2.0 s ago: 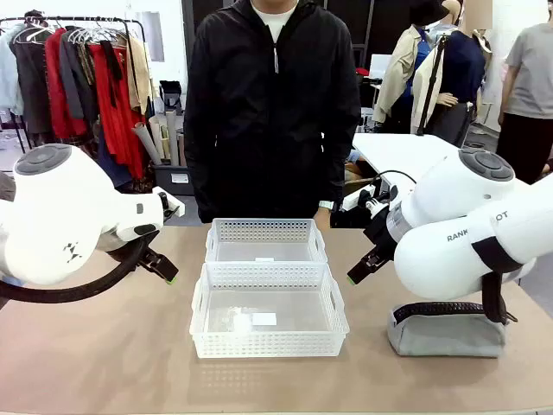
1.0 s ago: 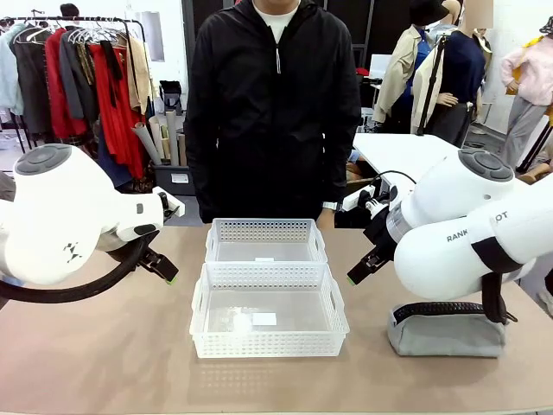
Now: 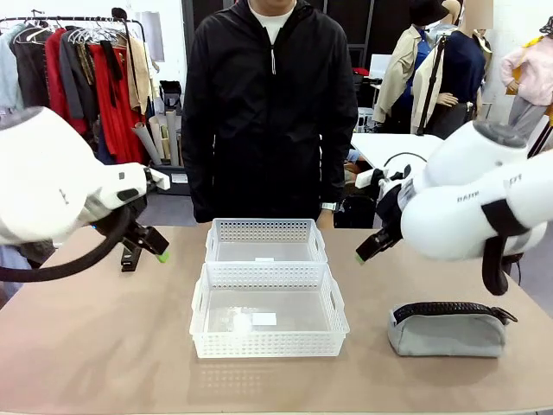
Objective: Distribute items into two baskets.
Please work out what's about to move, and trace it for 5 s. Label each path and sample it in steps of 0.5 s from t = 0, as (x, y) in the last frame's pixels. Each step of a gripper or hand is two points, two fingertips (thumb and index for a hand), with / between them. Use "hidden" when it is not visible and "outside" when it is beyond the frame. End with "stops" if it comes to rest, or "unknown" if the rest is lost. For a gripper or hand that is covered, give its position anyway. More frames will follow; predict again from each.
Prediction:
hand on the left: (213, 244)/(206, 251) (215, 242)/(209, 249) (218, 240)/(212, 248) (221, 239)/(215, 246) (226, 238)/(219, 245) (227, 237)/(220, 245) (213, 239)/(206, 246) (205, 243)/(198, 250) (203, 246)/(196, 252) (204, 246)/(197, 253) (209, 244)/(202, 251)
hand on the right: (316, 239)/(321, 248) (317, 236)/(322, 246) (317, 233)/(323, 243) (318, 230)/(325, 240) (324, 214)/(325, 225) (337, 209)/(343, 222) (369, 241)/(408, 260) stops
robot's left gripper: (164, 258)/(135, 247) (125, 229)/(99, 223) (70, 196)/(39, 194) (21, 189)/outside (14, 189)/outside (15, 187)/outside stops
robot's right gripper: (389, 245)/(360, 260) (412, 217)/(382, 221) (453, 202)/(428, 200) (504, 196)/(485, 193) (527, 200)/(514, 196) (536, 205)/(524, 200) (534, 202)/(522, 196) (535, 204)/(523, 198) (535, 204)/(523, 198) (535, 204)/(522, 199) (506, 224)/(506, 233)

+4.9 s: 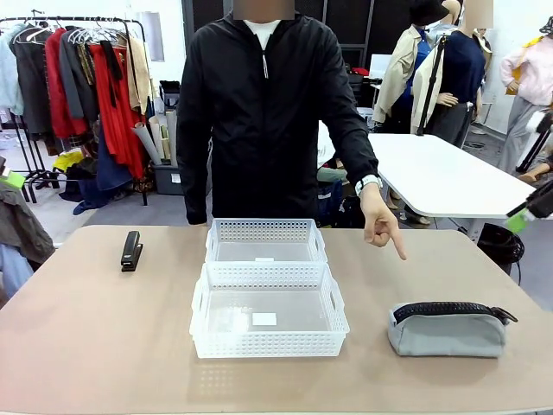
gray zippered pencil case: (448, 329) (448, 329) (448, 329) (448, 329) (448, 329) (448, 329) (449, 331) (455, 340) (454, 332) (453, 324) (448, 298)
hand on the left: (207, 245)/(200, 252) (215, 243)/(208, 250) (217, 242)/(210, 249) stops
hand on the right: (367, 241)/(405, 259) (368, 244)/(404, 263) (369, 244)/(404, 264) (370, 247)/(405, 266) (372, 248)/(408, 267) (373, 248)/(410, 268) (369, 247)/(402, 266) (354, 234)/(375, 254) (342, 235)/(357, 251) (330, 236)/(338, 248) (322, 236)/(327, 246)
robot's right gripper: (513, 218)/(508, 222) (485, 238)/(502, 260) (464, 265)/(498, 292) (459, 285)/(492, 315) (453, 302)/(483, 333) (448, 315)/(478, 345) (445, 325)/(470, 351) (451, 334)/(461, 344) (455, 338)/(457, 340) (455, 338)/(457, 340) (446, 291)/(447, 293)

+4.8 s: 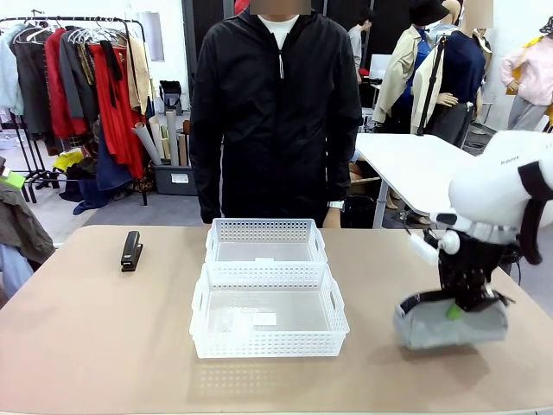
gray zippered pencil case: (452, 319) (442, 266) (432, 213) (435, 192) (443, 192) (443, 192) (443, 192) (443, 192) (443, 192) (441, 202) (436, 218)
hand on the left: (220, 243)/(213, 250) (220, 243)/(213, 250) (220, 242)/(213, 249) (220, 242)/(213, 249) (225, 235)/(220, 242) (258, 202)/(256, 209) (283, 191)/(267, 203) (284, 207)/(264, 223) stops
robot's right gripper: (451, 321)/(453, 324) (436, 244)/(438, 246) (426, 196)/(427, 198) (434, 191)/(435, 193) (441, 192)/(442, 194) (441, 192)/(442, 194) (441, 192)/(442, 194) (441, 192)/(442, 194) (441, 192)/(442, 194) (439, 200)/(441, 201) (436, 219)/(437, 221)

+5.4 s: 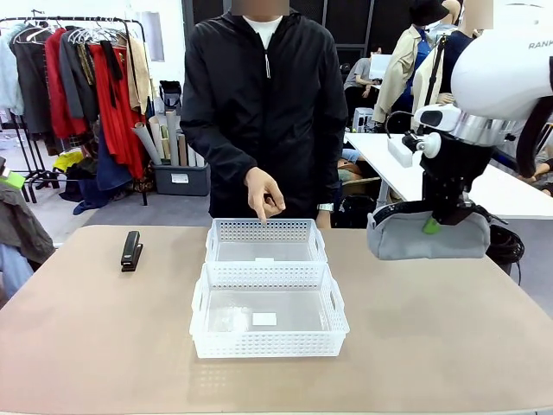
gray zippered pencil case: (429, 231) (412, 239) (395, 246) (380, 253) (367, 259) (437, 235) stops
hand on the left: (284, 208)/(264, 224) (284, 209)/(264, 224) (285, 201)/(271, 212) (287, 188)/(281, 192) (352, 122)/(345, 93) (334, 119)/(327, 93) (332, 121)/(324, 94) (334, 129)/(326, 104) (289, 173)/(290, 183) (273, 190)/(261, 213) (268, 188)/(257, 213)
robot's right gripper: (428, 231)/(429, 233) (408, 236)/(410, 238) (394, 249)/(396, 251) (379, 254)/(380, 256) (367, 259)/(368, 261) (435, 236)/(436, 238) stops

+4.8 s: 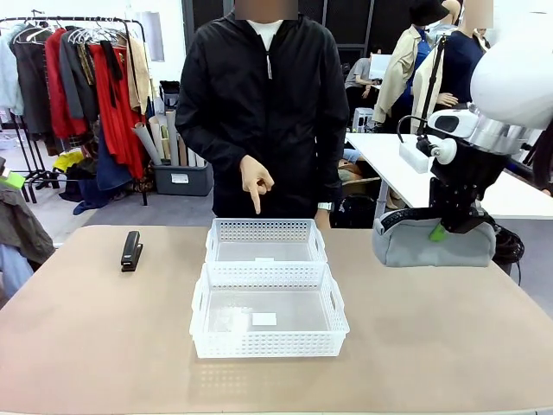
gray zippered pencil case: (435, 238) (435, 238) (417, 232) (400, 227) (381, 219) (359, 214) (337, 213) (314, 215) (293, 216) (278, 221) (271, 229)
hand on the left: (270, 188)/(258, 214) (266, 187)/(255, 212) (266, 187)/(255, 211) (269, 188)/(257, 212) (271, 190)/(259, 214) (270, 191)/(257, 215) (270, 191)/(256, 216) (270, 191)/(256, 216) (270, 191)/(256, 216) (269, 191)/(256, 215) (260, 203)/(251, 216)
robot's right gripper: (434, 239)/(435, 241) (434, 239)/(435, 241) (421, 236)/(422, 238) (400, 227)/(401, 229) (380, 219)/(381, 221) (361, 215)/(362, 216) (337, 211)/(337, 212) (314, 215)/(315, 216) (294, 216)/(295, 218) (280, 219)/(280, 221) (272, 226)/(272, 227)

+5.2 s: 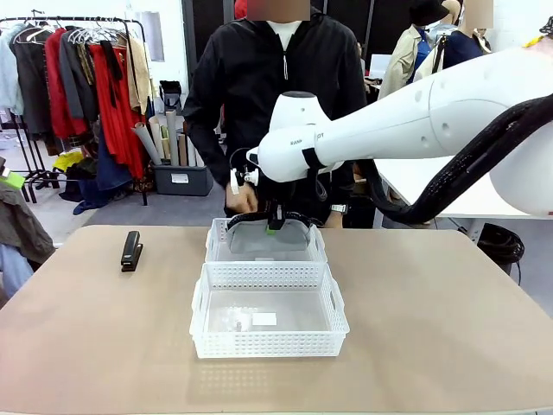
gray zippered pencil case: (269, 233) (267, 240) (267, 246) stops
hand on the left: (256, 209)/(249, 217) (219, 240)/(212, 248) (226, 241)/(219, 249) stops
robot's right gripper: (271, 231)/(271, 232) (269, 237)/(269, 238) (269, 243)/(269, 246) (269, 228)/(270, 242) (271, 215)/(273, 238) (270, 218)/(272, 240) (270, 217)/(272, 239) (271, 217)/(273, 239) (304, 191)/(297, 210) (340, 179)/(327, 186) (392, 174)/(374, 176)

